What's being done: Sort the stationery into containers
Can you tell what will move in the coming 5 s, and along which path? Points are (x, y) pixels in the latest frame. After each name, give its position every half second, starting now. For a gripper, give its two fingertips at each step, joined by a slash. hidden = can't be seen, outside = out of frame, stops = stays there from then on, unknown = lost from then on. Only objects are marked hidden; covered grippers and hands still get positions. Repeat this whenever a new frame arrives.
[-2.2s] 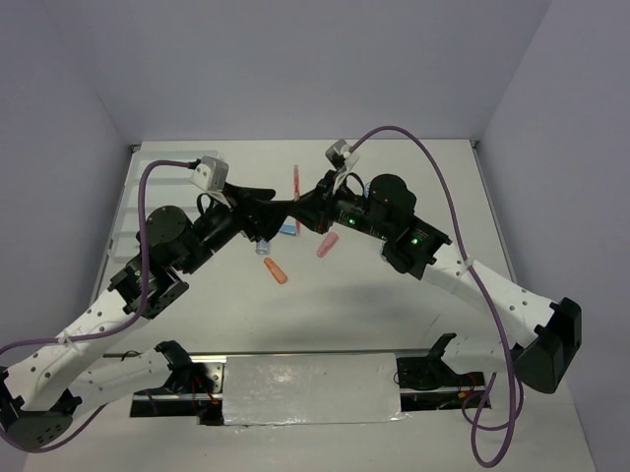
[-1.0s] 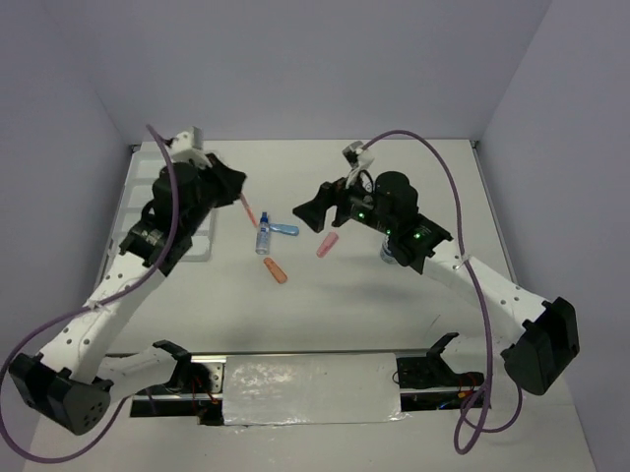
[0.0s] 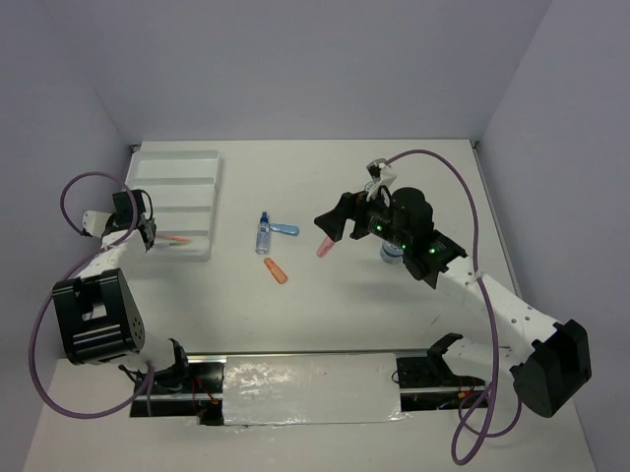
thin orange pen: (167, 238) (180, 251) (182, 253) hidden hidden hidden (182, 253) (182, 253) (182, 253) (182, 253) hidden
short orange highlighter: (276, 270) (276, 270) (276, 270) (276, 270) (276, 271) (271, 266) (219, 226) (173, 218) (165, 219) hidden (172, 221)
robot's left gripper: (145, 236)/(145, 232) (145, 250)/(149, 219) (231, 216)/(255, 191) (251, 259)/(273, 242) (259, 267)/(277, 256) (271, 270)/(278, 266) (229, 223)/(235, 216) (158, 218)/(160, 210) (152, 226)/(158, 202) (210, 186)/(234, 165) (278, 223)/(303, 202)
robot's right gripper: (316, 218)/(341, 210) (314, 220)/(339, 212) (330, 216)/(360, 213) (336, 219)/(367, 216) (335, 220)/(365, 218) (334, 220)/(364, 217) (332, 221)/(362, 218) (327, 224)/(356, 220) (324, 228)/(351, 224) (336, 219)/(366, 216) (350, 211)/(382, 213)

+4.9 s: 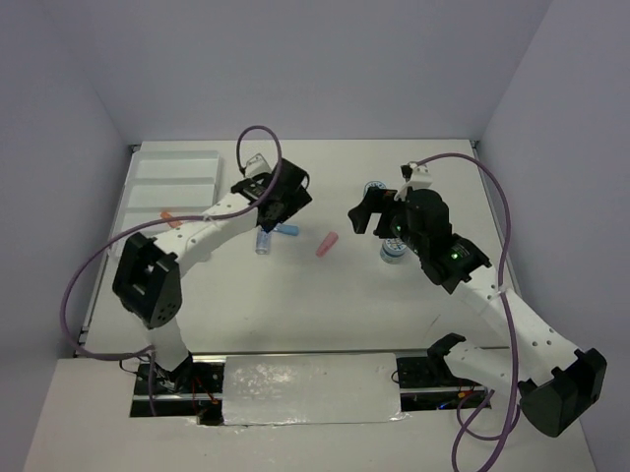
short blue highlighter: (285, 229) (285, 229) (285, 229) (284, 230) (293, 230) (216, 196) (188, 209) (161, 221) stops
robot's left gripper: (275, 220)/(301, 199) (284, 227)/(301, 207) (273, 229)/(285, 212) (277, 235)/(283, 226) (294, 235)/(300, 229) (192, 203)/(197, 194) (160, 219)/(163, 209) (166, 220)/(179, 195) (325, 222)/(353, 230) (325, 229)/(346, 239) (328, 237)/(335, 240)
robot's right gripper: (351, 210)/(383, 212) (349, 219)/(380, 219) (346, 220)/(377, 219) (344, 221)/(375, 220) (344, 221)/(375, 220) (342, 222)/(372, 220) (335, 226)/(364, 223) (336, 225)/(365, 223) (382, 199)/(417, 202) (380, 207)/(416, 207) (378, 210)/(413, 209)

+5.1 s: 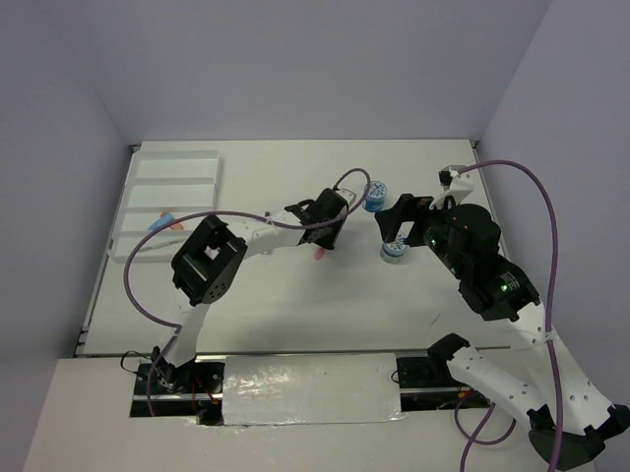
short pink highlighter: (323, 247) (198, 188) (175, 210) (184, 220) (187, 220) hidden hidden hidden (187, 220) stops
clear bottle with blue cap: (266, 234) (266, 234) (266, 234) (266, 234) (266, 234) (266, 234) (266, 234) (258, 223) (219, 191) (196, 189) (178, 189)
robot's left gripper: (324, 238)/(332, 242) (202, 177)/(210, 171) (163, 212)/(166, 204) (166, 223)/(171, 198) (172, 198)/(186, 172) (256, 217)/(286, 211) (256, 235)/(277, 233) (258, 229)/(270, 226) (184, 188)/(186, 175) (171, 197)/(171, 175) (179, 164)/(189, 135)
robot's right gripper: (377, 211)/(412, 209) (369, 213)/(403, 210) (359, 217)/(391, 213) (354, 219)/(386, 215) (349, 219)/(380, 215) (349, 218)/(380, 214) (349, 219)/(379, 215) (348, 220)/(379, 216) (339, 223)/(368, 218) (334, 224)/(363, 219) (345, 218)/(376, 216)

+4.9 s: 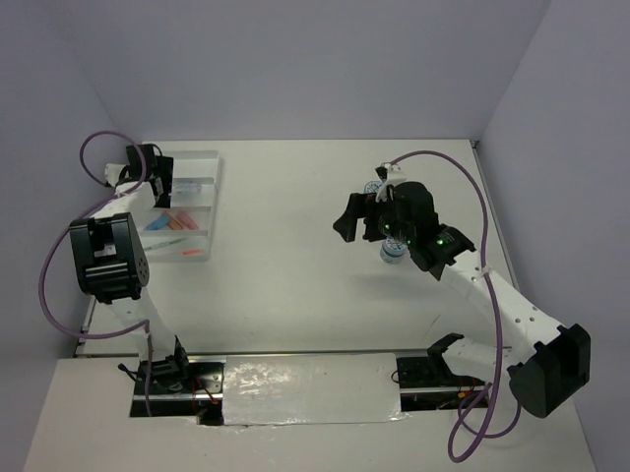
clear bottle with blue cap: (178, 188) (178, 193) (176, 199) stops
blue jar with patterned lid: (374, 196) (374, 196) (374, 196) (374, 196) (373, 193) (352, 176) (213, 139) (143, 147) (152, 160) (156, 165) (157, 165)
robot's left gripper: (170, 195)/(171, 164) (330, 128)/(358, 133) (364, 176)/(388, 193) (362, 188)/(384, 205) (366, 180)/(384, 191) (350, 175)/(369, 184) (198, 98)/(222, 91) (122, 140)/(142, 126) (136, 162)/(155, 148) (140, 161)/(165, 145) (283, 136)/(314, 136)
robot's right gripper: (335, 223)/(364, 219) (399, 204)/(435, 213) (398, 219)/(434, 224) (396, 225)/(432, 226) (391, 228)/(426, 227) (388, 228)/(423, 226) (387, 228)/(421, 226) (369, 223)/(402, 219) (363, 224)/(396, 219) (361, 223)/(393, 218) (398, 207)/(434, 215)

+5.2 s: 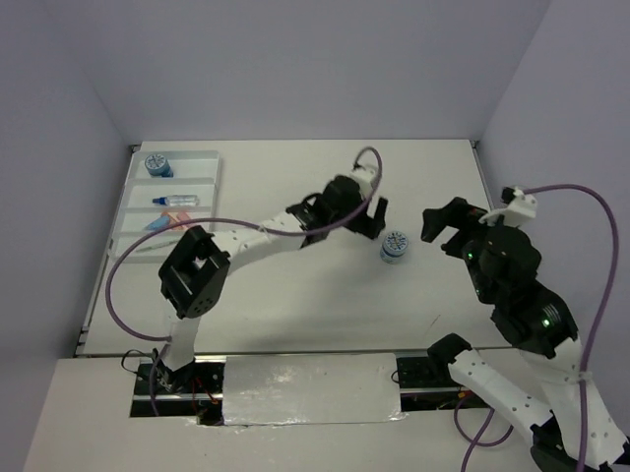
blue jar with patterned lid: (394, 248) (394, 248) (394, 248) hidden (404, 245) (406, 239) (404, 243) (404, 243) (405, 243) (393, 228) (344, 182)
robot's left gripper: (354, 208)/(382, 221) (379, 215)/(405, 234) (385, 224)/(409, 243) (389, 232)/(412, 252) (380, 234)/(404, 253) (397, 227)/(417, 249) (383, 209)/(390, 238) (401, 223)/(401, 251) (407, 224)/(408, 252) (409, 229)/(412, 254) (345, 173)/(364, 181)
robot's right gripper: (426, 207)/(463, 220) (440, 219)/(478, 232) (434, 222)/(473, 232) (428, 222)/(467, 230) (425, 222)/(463, 229) (421, 224)/(459, 230) (416, 227)/(454, 228) (411, 229)/(448, 227) (406, 231)/(442, 228) (409, 231)/(445, 228) (406, 226)/(440, 222)

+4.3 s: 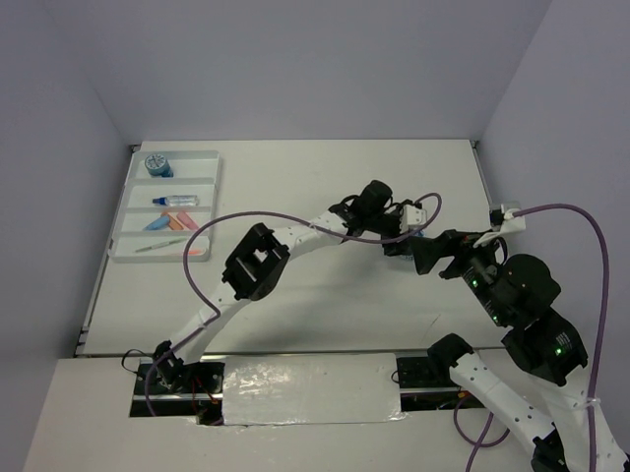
blue jar with patterned lid: (409, 243) (361, 198) (316, 164) (309, 188) (301, 205) (299, 204) (301, 206) (306, 209) (315, 214) (318, 220) (319, 227)
robot's left gripper: (411, 229)/(411, 254) (374, 209)/(390, 226) (299, 167)/(315, 156) (287, 214)/(289, 192) (292, 218)/(291, 196) (289, 209)/(287, 187) (291, 215)/(289, 195) (292, 217)/(292, 196) (270, 173)/(293, 165) (286, 188)/(313, 188) (301, 220)/(320, 224)
robot's right gripper: (408, 232)/(444, 228) (412, 226)/(447, 224) (359, 224)/(388, 206) (322, 238)/(341, 205) (310, 245)/(317, 207) (303, 227)/(313, 191) (296, 226)/(310, 192) (292, 225)/(302, 199) (303, 230)/(314, 205) (309, 238)/(320, 214) (308, 244)/(318, 220)

